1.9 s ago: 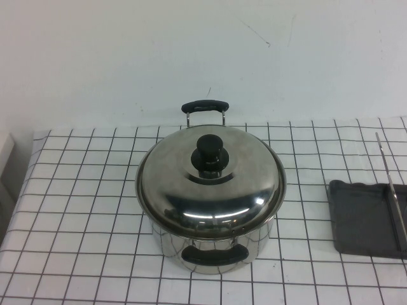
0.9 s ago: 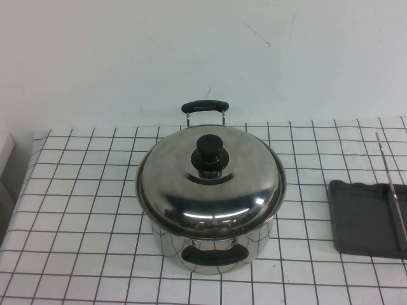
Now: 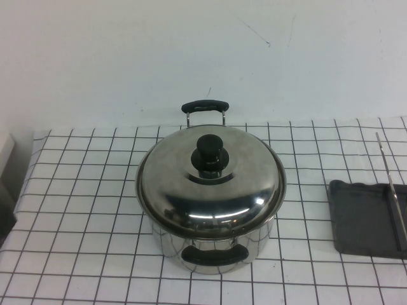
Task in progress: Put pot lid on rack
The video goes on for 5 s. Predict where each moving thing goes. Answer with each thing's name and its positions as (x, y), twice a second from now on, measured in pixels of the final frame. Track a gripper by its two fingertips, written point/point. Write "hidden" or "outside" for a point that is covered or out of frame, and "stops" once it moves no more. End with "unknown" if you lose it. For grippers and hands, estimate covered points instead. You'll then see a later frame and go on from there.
steel pot lid with black knob: (211, 178) (211, 178) (211, 178) (211, 178) (210, 172) (210, 165) (256, 152) (284, 179) (316, 133) (318, 119) (314, 115)
robot's left gripper: outside (104, 98)/(104, 98) (199, 124)/(208, 133) (203, 131)/(234, 159) (216, 139)/(233, 152) (219, 120)/(235, 133) (246, 88)/(264, 99) (260, 120)/(276, 117) (293, 80)/(308, 67) (291, 79)/(306, 66) (286, 77)/(301, 64)
robot's right gripper: outside outside outside outside outside outside outside outside outside outside (361, 89)/(367, 104)

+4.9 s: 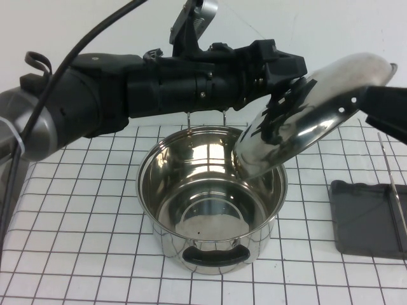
steel pot lid with black knob: (314, 115) (317, 111) (325, 103) (338, 88) (350, 80) (373, 107) (395, 133) (400, 151) (403, 166) (404, 174) (404, 176)
robot's left gripper: (286, 77)/(301, 64) (286, 78)/(301, 66) (288, 69)/(303, 58) (266, 73)/(288, 57) (206, 108)/(207, 108) (125, 131)/(125, 131) (85, 265)/(85, 265) (72, 294)/(72, 294) (70, 293)/(70, 294) (65, 293)/(65, 293) (34, 304)/(34, 304)
robot's right gripper: (366, 97)/(372, 110) (342, 66)/(347, 83) (337, 72)/(339, 78) (338, 69)/(339, 69) (352, 78)/(353, 77) outside (385, 139)/(387, 139) (375, 144)/(380, 143) (381, 157)/(395, 151) outside outside

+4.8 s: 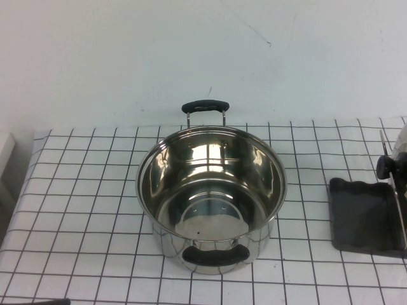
robot's left gripper: (63, 298)/(63, 298) outside outside outside outside stops

